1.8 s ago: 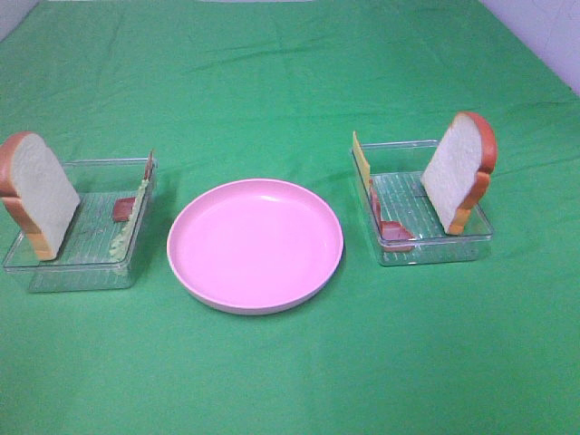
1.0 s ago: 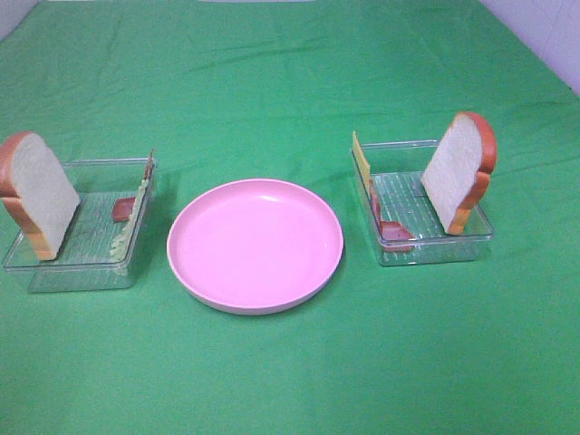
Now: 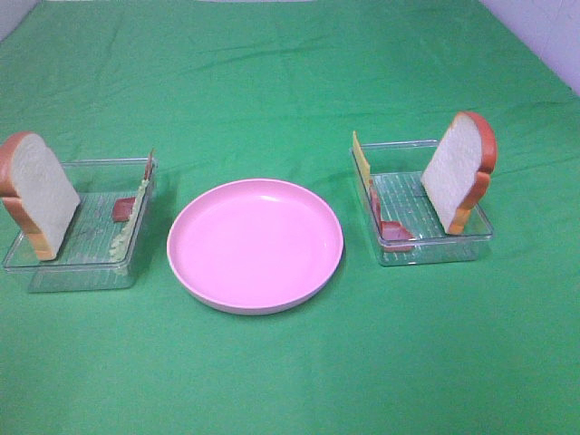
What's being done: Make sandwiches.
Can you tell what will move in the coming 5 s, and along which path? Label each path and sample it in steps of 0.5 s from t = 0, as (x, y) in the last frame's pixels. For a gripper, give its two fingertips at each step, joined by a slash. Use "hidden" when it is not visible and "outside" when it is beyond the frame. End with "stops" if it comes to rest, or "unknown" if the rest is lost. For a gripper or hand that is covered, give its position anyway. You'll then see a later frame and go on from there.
white bread slice: (37, 195) (37, 195) (37, 195) (37, 195) (37, 195) (38, 195) (38, 195) (108, 183) (179, 172) (249, 166) (273, 209)
left gripper: outside outside outside outside outside outside (2, 169)/(45, 171) (70, 155)/(113, 158) (139, 142)/(180, 145) (208, 134)/(247, 137) (237, 180)/(272, 183)

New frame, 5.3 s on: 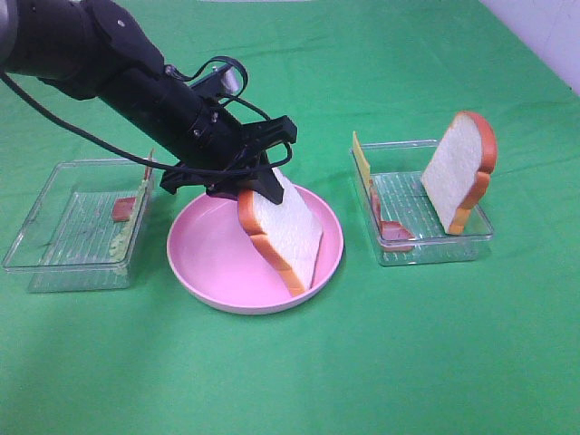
white bread slice: (280, 229) (266, 235) (258, 248) stops
pale green lettuce leaf: (129, 226) (129, 226) (129, 226) (129, 226) (129, 226) (129, 226) (129, 227) (149, 215) (172, 201) (245, 192) (270, 229)
left gripper: (246, 201)/(280, 204) (222, 211)/(289, 206) (193, 190)/(259, 190) (163, 185)/(227, 190) (133, 185)/(193, 196) (121, 204)/(177, 218) (135, 218)/(161, 226) (151, 204)/(168, 208) (168, 185)/(177, 188) (240, 177)/(248, 179) (255, 211)/(262, 214)

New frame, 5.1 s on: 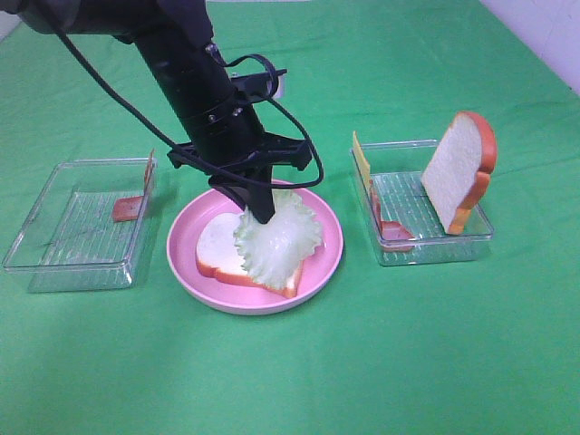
pale green lettuce leaf: (277, 238) (259, 238) (248, 240) (245, 243) stops
bacon strip: (137, 195) (137, 195) (137, 195) (137, 195) (137, 195) (137, 195) (137, 195) (137, 195) (136, 195) (138, 181) (157, 150)
left gripper: (259, 220)/(266, 223) (246, 217)/(252, 219) (219, 194)/(250, 200) (178, 151)/(246, 164) (126, 109)/(197, 127) (118, 142)/(183, 149) (114, 172)/(172, 172) (119, 180)/(160, 181) (126, 179)/(146, 180) (136, 168)/(141, 169) (148, 135)/(155, 134)

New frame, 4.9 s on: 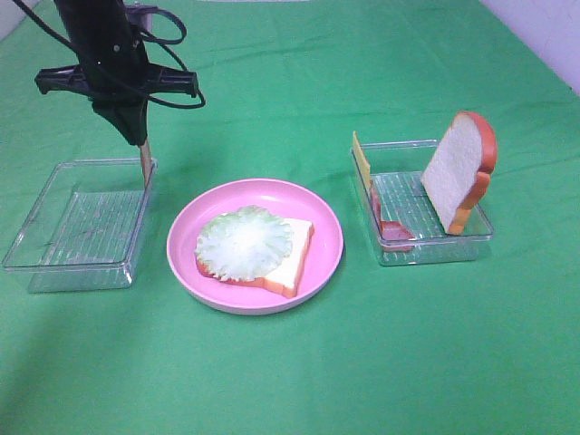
bacon strip: (145, 154) (209, 154) (279, 185) (288, 210) (267, 210) (251, 230) stops
left gripper: (137, 145)/(143, 145) (201, 131)/(208, 129) (265, 169)/(272, 167) (259, 197)/(267, 197) (233, 191)/(240, 192) (210, 186)/(263, 196) (188, 126)/(255, 138) outside outside outside outside

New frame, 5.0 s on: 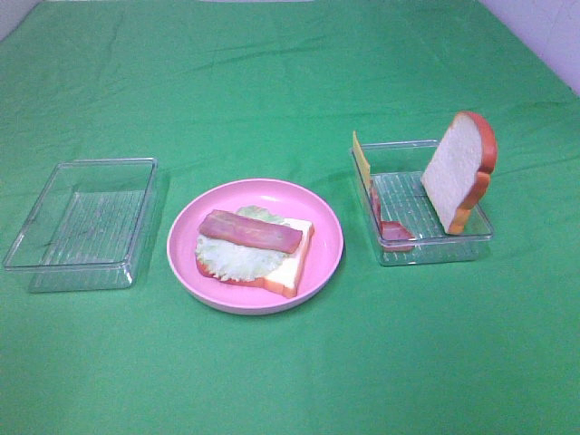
bacon strip: (387, 224) (387, 224) (387, 224) (387, 224) (387, 224) (387, 224) (388, 223) (386, 211) (364, 191) (267, 160) (210, 180)
right gripper: outside outside outside (465, 154)/(524, 164) (389, 177)/(446, 176) (355, 194)/(398, 189) (367, 206)/(384, 204) (373, 196)/(380, 196) (361, 171)/(368, 173) (268, 134)/(274, 139) (209, 156)/(213, 161)

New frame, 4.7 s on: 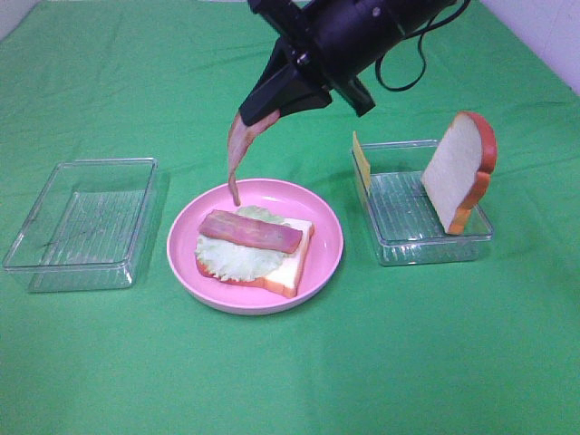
bacon strip: (242, 147) (194, 197) (219, 220) (241, 234) (245, 236) stops
yellow cheese slice: (362, 165) (362, 165) (362, 165) (362, 165) (362, 165) (362, 165) (362, 165) (364, 166) (364, 159) (329, 134) (259, 159)
right gripper: (242, 120)/(247, 125) (192, 174)/(196, 179) (233, 198)/(239, 200) (271, 202)/(288, 199) (291, 169)/(335, 161) (326, 149)/(371, 143) (338, 159)/(376, 154) (348, 168)/(371, 164) (358, 158)/(364, 156) (325, 127)/(332, 125) (260, 147)/(268, 147)

